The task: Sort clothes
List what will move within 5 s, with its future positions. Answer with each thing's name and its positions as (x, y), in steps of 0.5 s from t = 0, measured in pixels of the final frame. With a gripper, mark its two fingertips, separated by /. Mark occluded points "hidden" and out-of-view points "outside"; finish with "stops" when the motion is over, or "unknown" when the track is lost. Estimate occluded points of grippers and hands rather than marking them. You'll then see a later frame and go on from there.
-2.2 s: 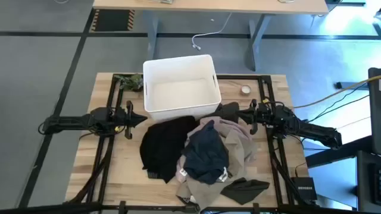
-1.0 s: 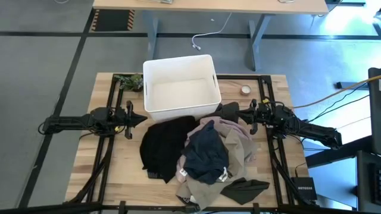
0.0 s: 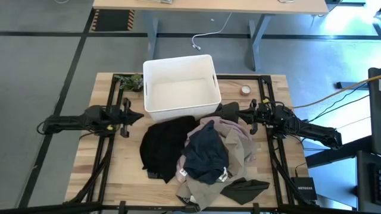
small black garment: (163, 155) (163, 155) (163, 155) (163, 155) (163, 155) (165, 151) (173, 131) (166, 70) (164, 100) (168, 101) (168, 101)
robot's left gripper: (144, 115)/(144, 116) (154, 119)/(154, 119) (173, 146)/(173, 146) (169, 138)/(170, 146) (169, 145)/(169, 153) (173, 154)/(173, 155) (176, 122)/(176, 122) (152, 57)/(154, 58) (162, 68)/(166, 72) (170, 116)/(170, 123) (169, 142)/(168, 149)

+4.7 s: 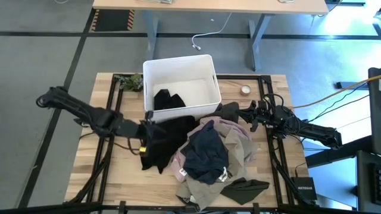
black sweater: (165, 141) (165, 141) (165, 141) (164, 143) (163, 146) (163, 147) (168, 139) (171, 107) (170, 100) (169, 111) (170, 112)
robot's left gripper: (168, 132)/(167, 140) (171, 140)/(171, 147) (173, 137)/(173, 146) (171, 135)/(171, 144) (173, 142)/(172, 144) (171, 149)/(171, 149) (182, 126)/(182, 127) (165, 65)/(165, 66) (169, 54)/(170, 56) (163, 80)/(167, 88) (160, 125)/(161, 133)

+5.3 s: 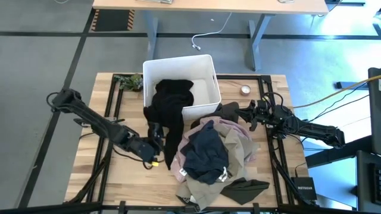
black sweater: (170, 112) (170, 112) (170, 112) (170, 110) (169, 105) (168, 103) (169, 104) (169, 104) (170, 102) (171, 101) (171, 99)
robot's left gripper: (169, 138)/(169, 145) (173, 133)/(173, 142) (173, 135)/(173, 139) (177, 121)/(177, 121) (163, 68)/(163, 68) (161, 76)/(165, 81) (152, 111)/(154, 118) (146, 129)/(148, 135) (157, 125)/(159, 131) (167, 125)/(167, 126) (164, 86)/(164, 86)

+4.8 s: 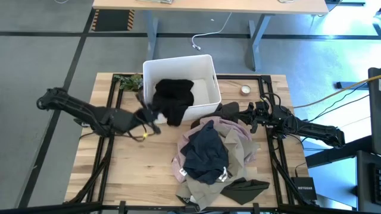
robot's left gripper: (167, 104)/(167, 104) (160, 76)/(163, 78) (161, 81)/(165, 88) (164, 85)/(168, 92) (160, 85)/(164, 93) (156, 89)/(159, 98) (145, 80)/(150, 88) (160, 82)/(165, 89) (164, 89)/(169, 98) (162, 102)/(166, 111) (162, 102)/(165, 112)
robot's right gripper: (234, 115)/(234, 114) (234, 115)/(234, 114) (235, 110)/(235, 109) (250, 103)/(249, 99) (236, 97)/(235, 88) (210, 113)/(209, 104) (205, 129)/(204, 118) (207, 131)/(207, 121) (204, 146)/(202, 136) (208, 157)/(206, 149) (206, 146)/(206, 145)

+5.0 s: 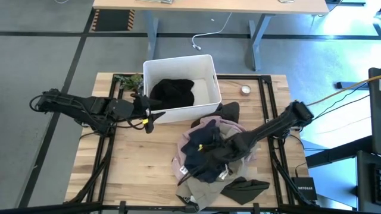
navy blue garment: (204, 153) (204, 121) (199, 81) (196, 90) (195, 92) (195, 92) (195, 92) (195, 92) (195, 92) (195, 92) hidden
khaki garment: (215, 165) (215, 165) (215, 165) (215, 165) (215, 165) (215, 165) (217, 164) (216, 160) (212, 156) (206, 125) (207, 64)
robot's right gripper: (206, 146)/(206, 145) (207, 114)/(207, 114) (204, 69)/(204, 68) (196, 78)/(201, 71) (204, 133)/(205, 120) (213, 168)/(211, 156) (221, 165)/(221, 155) (218, 157)/(218, 156) (209, 158)/(209, 158) (206, 106)/(207, 105) (208, 28)/(209, 27)

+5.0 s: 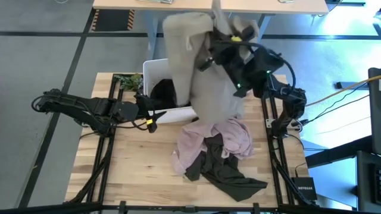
khaki garment: (207, 64) (190, 80) (196, 89) (196, 89) (196, 89) (196, 89) (194, 87) (192, 86) (194, 87) (196, 89) (197, 89)
robot's right gripper: (208, 28)/(209, 27) (180, 55)/(183, 52) (198, 90)/(202, 80) (217, 121)/(220, 111) (219, 125)/(223, 117) (220, 107)/(224, 103) (219, 86)/(219, 86) (190, 84)/(192, 82) (191, 90)/(195, 81) (208, 125)/(210, 114) (221, 146)/(222, 136)

